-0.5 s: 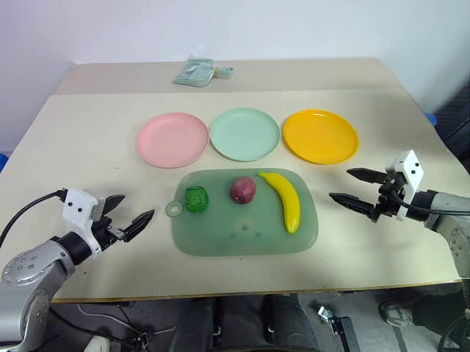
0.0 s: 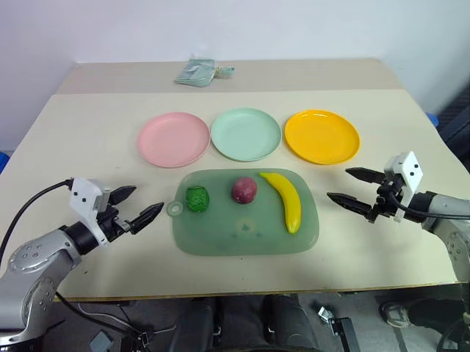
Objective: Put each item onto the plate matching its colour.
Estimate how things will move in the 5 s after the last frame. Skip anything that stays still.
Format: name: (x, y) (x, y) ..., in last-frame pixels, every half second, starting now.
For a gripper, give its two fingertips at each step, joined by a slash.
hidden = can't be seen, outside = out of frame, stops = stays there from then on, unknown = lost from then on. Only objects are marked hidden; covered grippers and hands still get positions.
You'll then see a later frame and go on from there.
green toy cabbage: (197, 199) (206, 178) (216, 157) (232, 125) (239, 130) (246, 136) (248, 137) (248, 137) (246, 137) (243, 137) (241, 137)
round reddish-purple fruit: (244, 190) (248, 190) (253, 189) (254, 189) (254, 190) (253, 190) (234, 176) (202, 155) (184, 143) (180, 144) (178, 144)
yellow banana: (288, 198) (292, 199) (296, 199) (298, 199) (297, 199) (295, 199) (295, 199) (295, 199) (295, 199) (301, 191) (320, 135)
left gripper: (137, 187)/(164, 202) (167, 170)/(189, 184) (198, 153)/(213, 166) (225, 127)/(238, 144) (237, 148)/(249, 172) (249, 170)/(259, 199) (230, 162)/(242, 185) (196, 141)/(216, 156) (211, 159)/(228, 188) (233, 183)/(246, 217) (235, 184)/(250, 218)
right gripper: (345, 170)/(326, 194) (337, 179)/(318, 205) (329, 188)/(310, 217) (316, 187)/(297, 217) (308, 186)/(290, 216) (300, 184)/(283, 215) (301, 182)/(283, 211) (305, 177)/(284, 202) (308, 176)/(284, 192) (303, 176)/(288, 186) (328, 125)/(316, 133)

